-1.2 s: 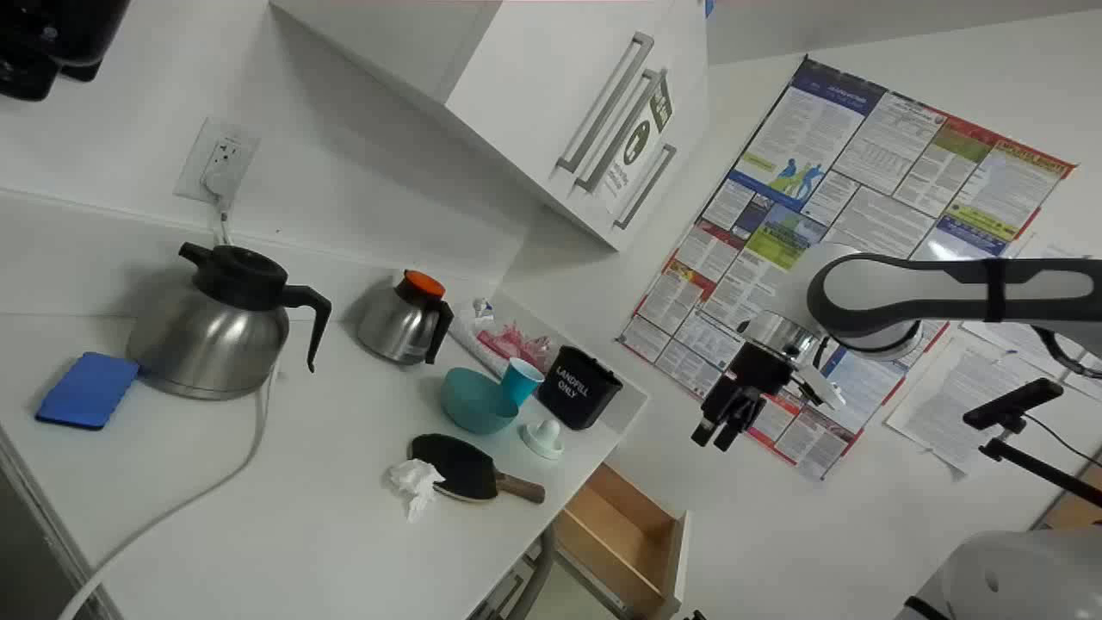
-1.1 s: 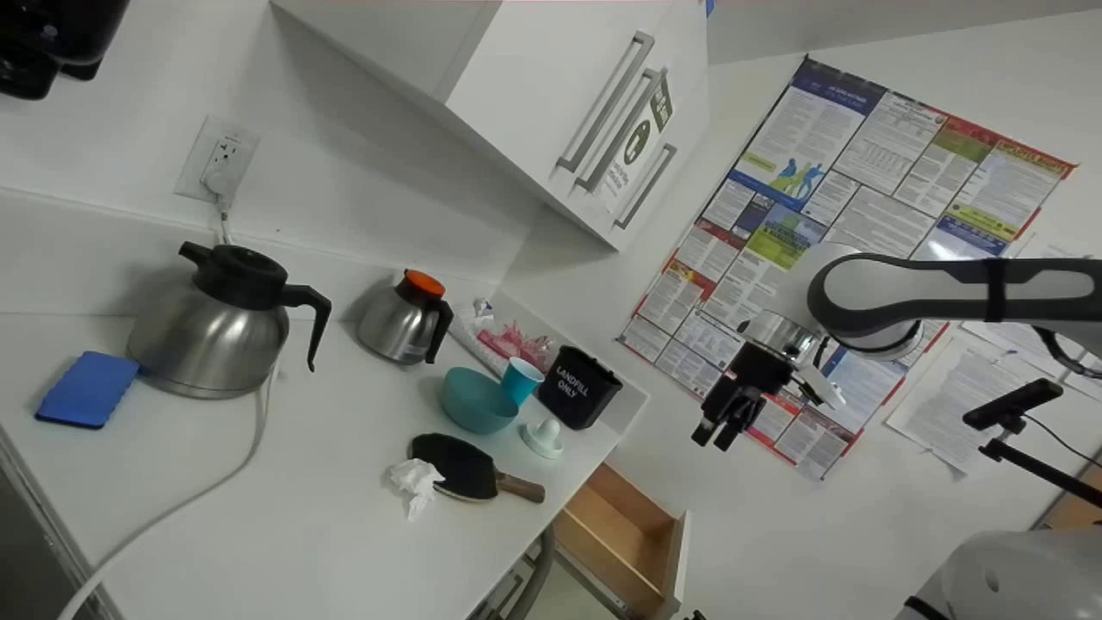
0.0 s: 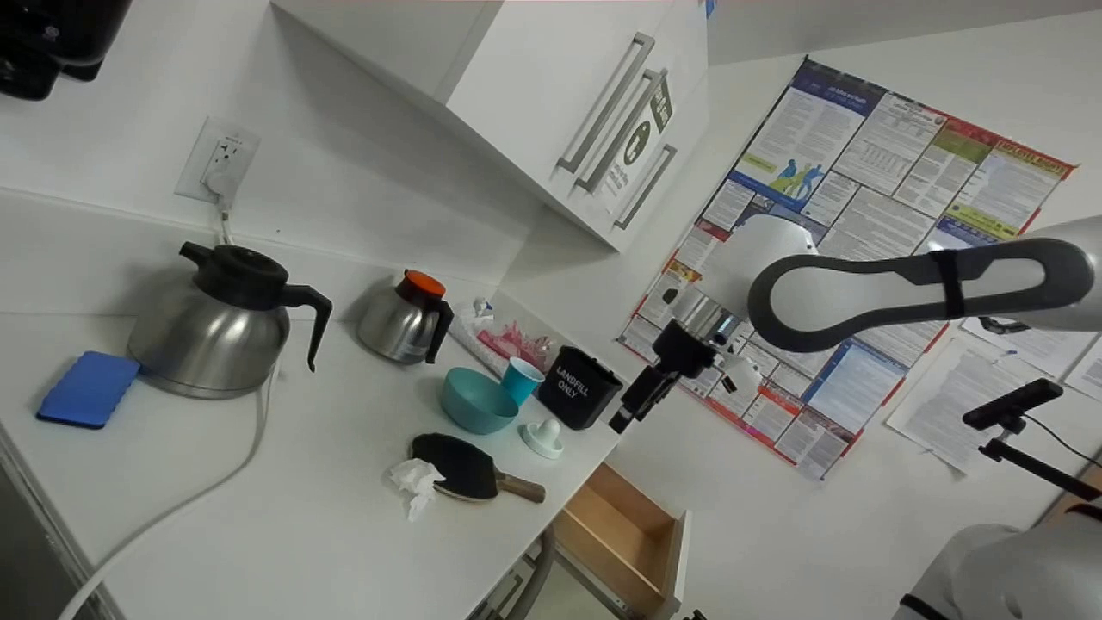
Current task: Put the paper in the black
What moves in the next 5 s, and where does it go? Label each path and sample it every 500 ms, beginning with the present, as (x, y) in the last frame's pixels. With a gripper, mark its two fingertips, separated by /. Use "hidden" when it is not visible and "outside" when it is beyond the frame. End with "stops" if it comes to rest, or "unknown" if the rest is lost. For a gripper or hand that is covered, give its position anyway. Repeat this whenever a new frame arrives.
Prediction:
crumpled white paper: (413, 486) (413, 486) (413, 486) (413, 486) (413, 486) (413, 486) (413, 483) (422, 462) (447, 421) (515, 392) (584, 363)
gripper: (633, 416)/(615, 427) (560, 408)/(543, 433) (545, 413)/(528, 439) (505, 417)/(487, 445) (470, 433)/(449, 466) (450, 454)/(430, 489) (432, 483)/(424, 499) (427, 487)/(427, 488) (458, 424)/(458, 425) (555, 351)/(554, 351) (645, 343)/(644, 343)

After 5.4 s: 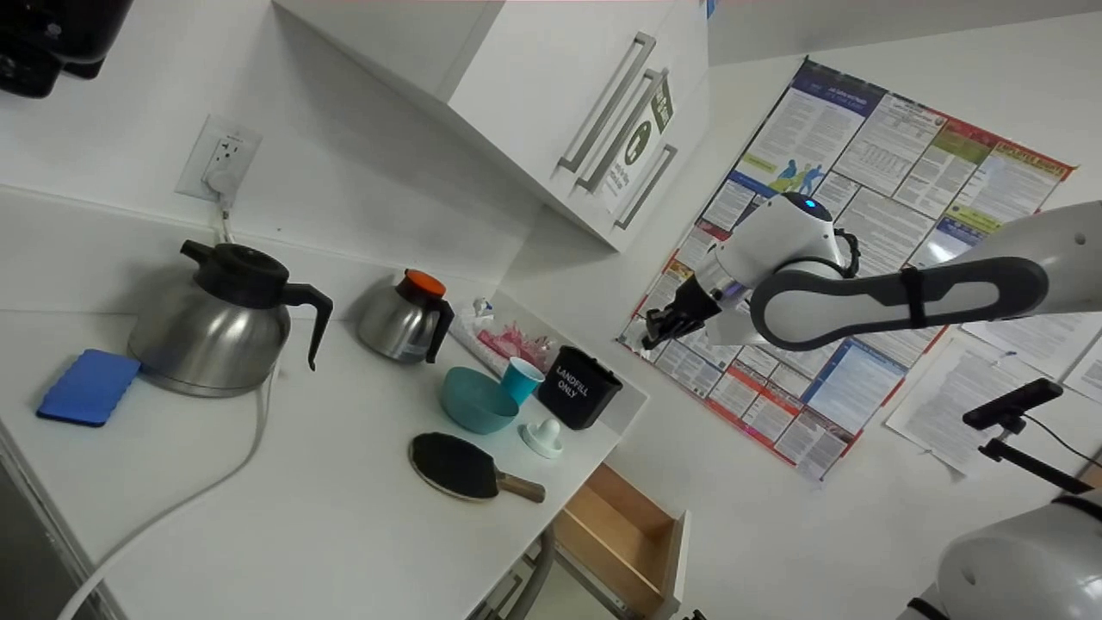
crumpled white paper: (639, 339) (656, 332) (654, 332) (644, 338) (634, 344) (624, 349) (624, 350) (627, 353) (624, 356) (619, 358) (615, 360)
gripper: (646, 344)/(645, 344) (663, 331)/(662, 330) (659, 333)/(658, 333) (649, 338)/(649, 338) (642, 340)/(641, 340) (628, 351)/(627, 350) (624, 344)/(623, 344) (631, 355)/(631, 355) (627, 356)/(626, 355) stops

